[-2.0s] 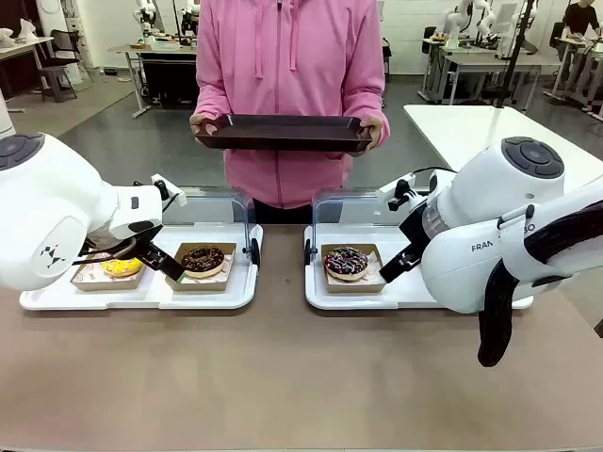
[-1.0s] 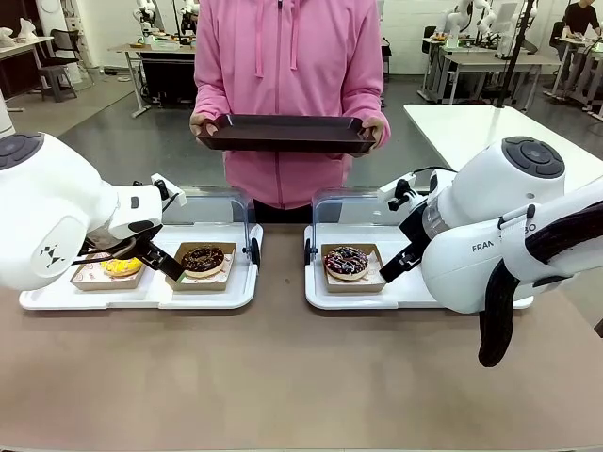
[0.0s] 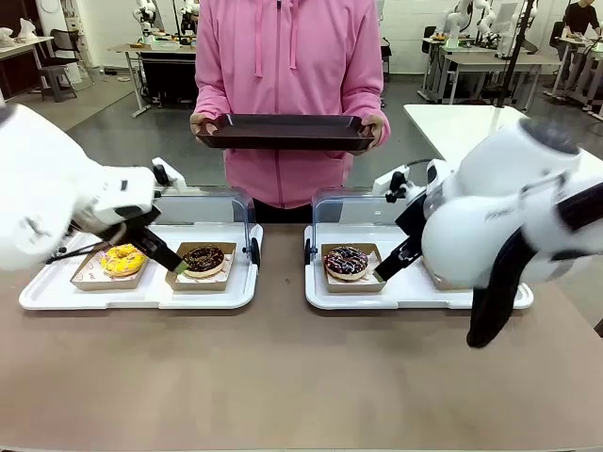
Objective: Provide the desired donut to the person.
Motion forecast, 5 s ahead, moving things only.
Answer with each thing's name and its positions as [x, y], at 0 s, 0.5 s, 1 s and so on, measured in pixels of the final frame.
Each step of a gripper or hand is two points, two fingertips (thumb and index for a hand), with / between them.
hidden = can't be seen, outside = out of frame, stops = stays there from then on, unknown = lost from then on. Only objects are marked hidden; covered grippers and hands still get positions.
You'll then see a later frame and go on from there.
dark brown serving tray: [285, 132] [286, 132] [285, 131] [289, 130] [293, 130] [296, 129] [303, 128] [314, 129] [312, 130] [295, 129] [284, 126]
hand on the left: [204, 116]/[214, 130] [205, 116]/[215, 129] [205, 115]/[215, 129] [209, 114]/[218, 128] [212, 114]/[221, 127] [215, 113]/[224, 126] [143, 149]/[121, 162] [122, 168]/[91, 183] stops
hand on the right: [363, 121]/[362, 135] [365, 121]/[363, 135] [364, 121]/[363, 134] [366, 120]/[365, 133] [369, 120]/[368, 133] [372, 120]/[371, 133] [381, 120]/[378, 134] [392, 122]/[388, 135] [390, 123]/[387, 137] [374, 122]/[372, 135] [363, 120]/[362, 133]
robot's left gripper: [180, 267]/[154, 244] [92, 231]/[78, 210] [23, 219]/[10, 202] outside outside outside outside outside outside outside [15, 222]/[9, 192]
robot's right gripper: [407, 253]/[379, 276] [481, 213]/[471, 243] [569, 187]/[559, 217] [589, 171]/[575, 201] [593, 153]/[576, 185] [584, 152]/[569, 184] [585, 142]/[568, 175] stops

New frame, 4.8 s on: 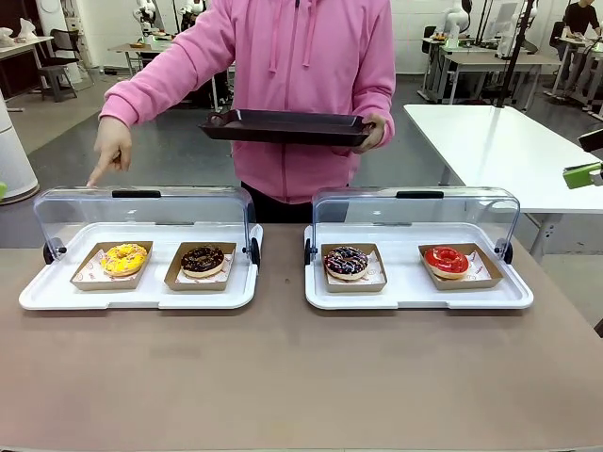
yellow donut in cardboard box: [114, 265] [114, 265] [114, 265] [114, 265] [114, 265] [114, 265] [115, 263] [111, 257] [78, 239] [43, 220] [18, 205]
hand on the left: [124, 169]/[89, 186] [121, 165]/[89, 186] [118, 163]/[89, 186] [117, 164]/[89, 186] [117, 164]/[90, 186] [119, 163]/[93, 186] [122, 164]/[94, 186] [122, 164]/[94, 186] [124, 163]/[98, 187] [141, 150]/[123, 174] [195, 118]/[198, 135]
robot's left gripper: [4, 195]/outside [27, 258]/[41, 219] [38, 272]/[57, 233] [65, 290]/[83, 254] [77, 294]/[91, 259] [84, 283]/[88, 272] [85, 283]/[86, 279] [87, 283]/[87, 282] [60, 263]/[61, 263] outside outside

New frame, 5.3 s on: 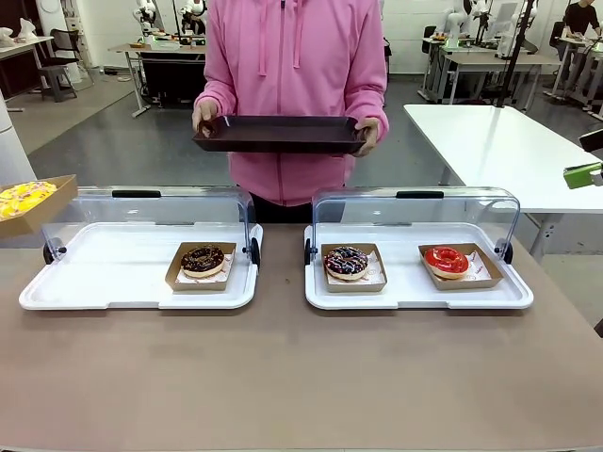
dark brown serving tray: [279, 134] [276, 147] [275, 177] [274, 178] [274, 178] [274, 178] [274, 178] [274, 178] [274, 178] [275, 173] [275, 167]
yellow donut in cardboard box: [19, 207] [19, 207] [19, 207] [19, 207] [36, 198] [121, 151] [195, 145] [227, 158] [236, 166] [239, 164] [240, 158]
hand on the left: [207, 118]/[207, 135] [196, 132]/[203, 146] [181, 158]/[189, 178] [180, 159]/[190, 177] [181, 160]/[190, 177] [181, 160]/[190, 177] [181, 160]/[190, 177] [181, 160]/[190, 177] [181, 160]/[190, 177] [185, 156]/[193, 172] [191, 150]/[197, 167]
hand on the right: [357, 126]/[359, 140] [360, 137]/[359, 150] [369, 165]/[367, 176] [367, 168]/[367, 178] [367, 168]/[367, 179] [367, 168]/[367, 179] [367, 169]/[367, 179] [367, 169]/[367, 179] [367, 169]/[367, 179] [365, 164]/[365, 175] [364, 158]/[363, 170]
robot's left gripper: outside outside outside outside outside [71, 151]/[71, 151] [177, 160]/[177, 160] [202, 167]/[202, 166] [207, 182]/[212, 172] [198, 181]/[205, 169] [190, 179]/[204, 158]

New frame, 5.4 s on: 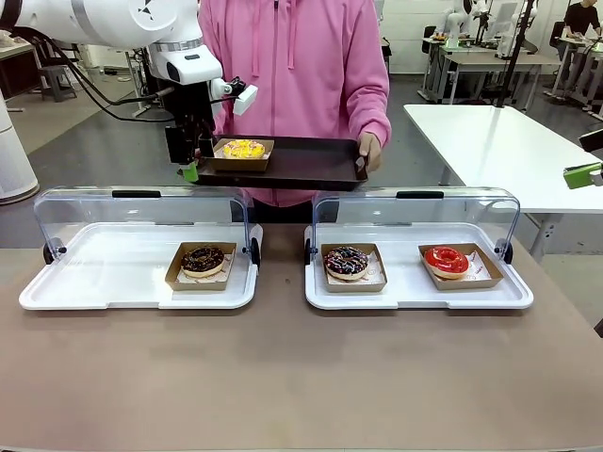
dark brown serving tray: [276, 162] [275, 149] [275, 146] [277, 145] [280, 144] [283, 143] [287, 144] [291, 145] [296, 146] [290, 140] [285, 134]
yellow donut in cardboard box: [241, 154] [242, 143] [242, 140] [243, 138] [249, 138] [252, 137] [257, 138] [262, 139] [267, 139] [260, 134] [253, 129]
hand on the left: [195, 146]/[200, 162] [199, 136]/[201, 150] [202, 138]/[198, 150] [204, 139]/[199, 150] [207, 141]/[197, 146] [211, 139]/[200, 144] [216, 139]/[206, 146] [222, 139]/[212, 147] [227, 138]/[218, 149] [220, 134]/[211, 144] [213, 130]/[205, 139]
hand on the right: [363, 153]/[361, 166] [353, 139]/[357, 153] [344, 147]/[358, 154] [346, 147]/[360, 154] [351, 145]/[365, 153] [352, 145]/[367, 152] [356, 147]/[371, 153] [361, 148]/[375, 154] [365, 150]/[379, 155] [389, 153]/[406, 166] [414, 156]/[434, 176]
robot's left gripper: [191, 181]/[208, 160] [191, 182]/[208, 161] [191, 182]/[208, 160] [189, 176]/[203, 155] [112, 187]/[105, 174] [38, 229]/[29, 211] [26, 224]/[15, 205] [35, 198]/[21, 178] [46, 196]/[33, 174] stops

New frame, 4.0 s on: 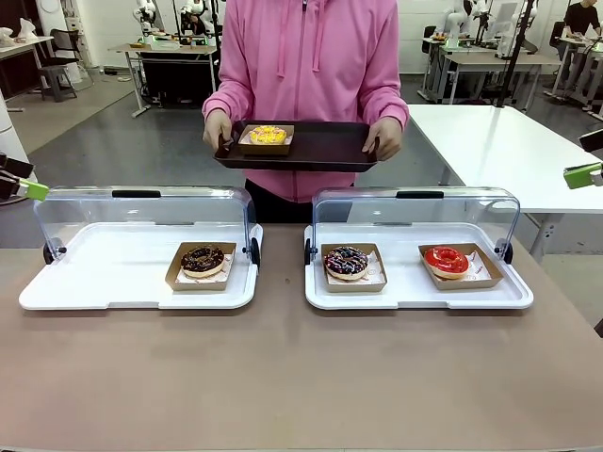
dark brown serving tray: [296, 146] [290, 140] [285, 134] [273, 131] [262, 136] [267, 137] [276, 133] [280, 132] stops
yellow donut in cardboard box: [267, 139] [260, 134] [253, 129] [241, 126] [232, 130] [237, 131] [246, 128] [251, 126] stops
hand on the left: [227, 138]/[218, 149] [220, 134]/[211, 144] [213, 130]/[205, 139] [200, 128]/[193, 137] [190, 130]/[184, 141] [196, 131]/[189, 141] [206, 129]/[199, 138] [210, 127]/[203, 137] stops
hand on the right: [365, 150]/[379, 155] [389, 153]/[406, 166] [414, 156]/[434, 176] [425, 165]/[448, 186] [423, 173]/[448, 186] [424, 174]/[448, 186] [424, 174]/[448, 186] [425, 173]/[448, 186] stops
robot's right gripper: [584, 146]/[568, 179] [584, 146]/[568, 179] [584, 146]/[568, 179] [584, 146]/[568, 179] [584, 146]/[568, 179] [575, 165]/[565, 201] [538, 229]/[555, 266] [532, 231]/[554, 271] [512, 242]/[534, 280] [484, 256]/[504, 290] [487, 265]/[503, 289]

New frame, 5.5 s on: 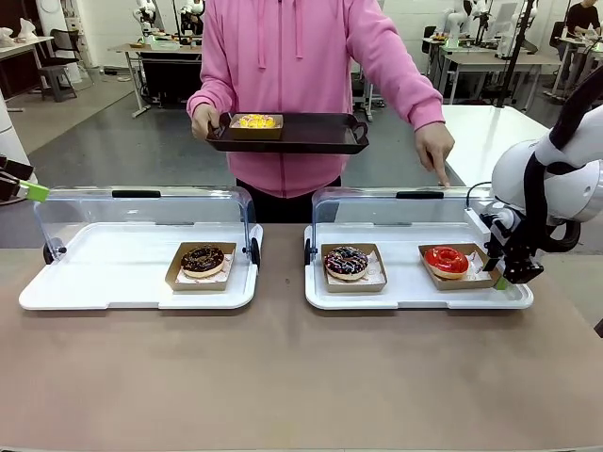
dark brown serving tray: [287, 133] [287, 134] [286, 134] [285, 135] [285, 136] [284, 142] [282, 149] [280, 157] [278, 171] [277, 177] [278, 177]
yellow donut in cardboard box: [256, 126] [255, 127] [255, 128] [254, 128] [254, 129] [252, 135] [249, 141] [246, 148] [241, 162] [240, 169] [240, 169]
red donut in cardboard box: [458, 266] [458, 264] [459, 263] [477, 245] [500, 222] stops
hand on the left: [216, 125]/[208, 136] [215, 127]/[208, 137] [215, 128]/[207, 138] [215, 128]/[207, 139] [215, 128]/[207, 139] [209, 132]/[204, 144] [201, 136]/[200, 151] [193, 140]/[196, 157] [184, 155]/[191, 171] [181, 162]/[190, 177] [182, 162]/[190, 177]
hand on the right: [429, 169]/[448, 186] [429, 169]/[448, 186] [429, 169]/[448, 186] [429, 169]/[447, 186] [429, 169]/[447, 186] [413, 164]/[426, 180] [394, 158]/[400, 173] [374, 152]/[374, 166] [372, 163]/[370, 176] [372, 169]/[370, 182] [372, 169]/[371, 182]
robot's right gripper: [491, 277]/[495, 283] [487, 282]/[489, 285] [493, 278]/[494, 279] [530, 279]/[531, 280] [562, 246]/[563, 247] stops

